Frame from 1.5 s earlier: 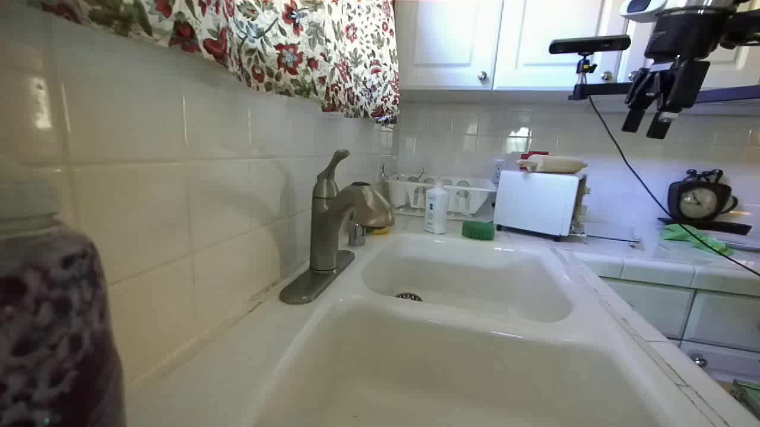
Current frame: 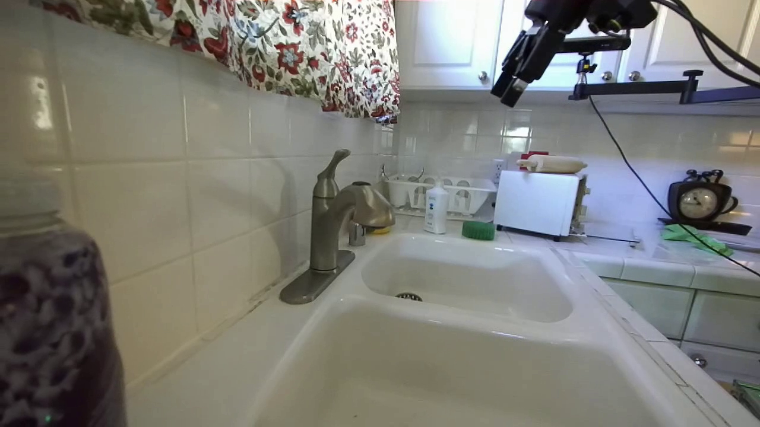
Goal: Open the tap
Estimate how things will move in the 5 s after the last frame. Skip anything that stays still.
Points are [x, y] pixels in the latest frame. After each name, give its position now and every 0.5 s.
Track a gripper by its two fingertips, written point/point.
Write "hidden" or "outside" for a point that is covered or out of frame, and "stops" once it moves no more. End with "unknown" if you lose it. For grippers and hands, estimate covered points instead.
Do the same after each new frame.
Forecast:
gripper: [496, 96]/[505, 105] [441, 90]/[450, 106] [405, 88]/[413, 112] [404, 90]/[412, 114] [385, 111]/[393, 139] [360, 116]/[366, 149] [346, 129]/[352, 158] [336, 134]/[341, 162] [333, 139]/[337, 163] [330, 151]/[332, 161] [328, 145]/[329, 153]

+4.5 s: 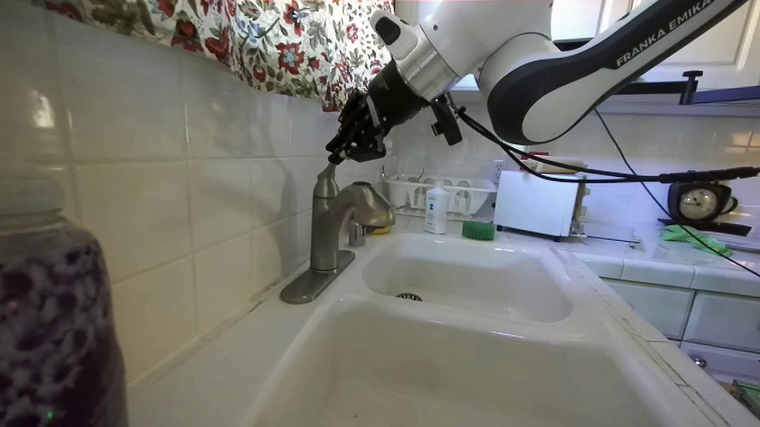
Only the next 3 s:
gripper: [330, 152]/[332, 162] [328, 145]/[330, 153] [326, 142]/[326, 148] [317, 129]/[313, 144] [308, 88]/[303, 105] [367, 34]/[376, 23] [433, 25]/outside

